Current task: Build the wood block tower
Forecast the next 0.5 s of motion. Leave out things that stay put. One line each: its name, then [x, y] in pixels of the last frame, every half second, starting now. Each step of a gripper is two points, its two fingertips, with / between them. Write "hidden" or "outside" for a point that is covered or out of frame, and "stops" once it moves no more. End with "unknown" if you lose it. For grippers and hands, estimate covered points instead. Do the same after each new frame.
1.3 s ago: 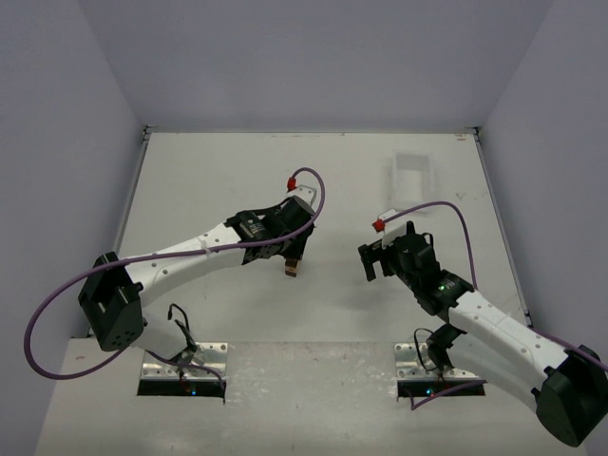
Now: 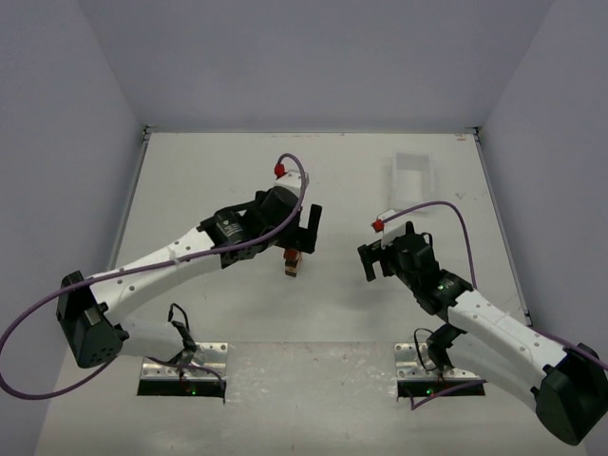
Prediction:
robot's left gripper: [282, 225]/[315, 237] [224, 195]/[260, 186]
robot's right gripper: [361, 258]/[390, 244] [370, 246]/[403, 239]

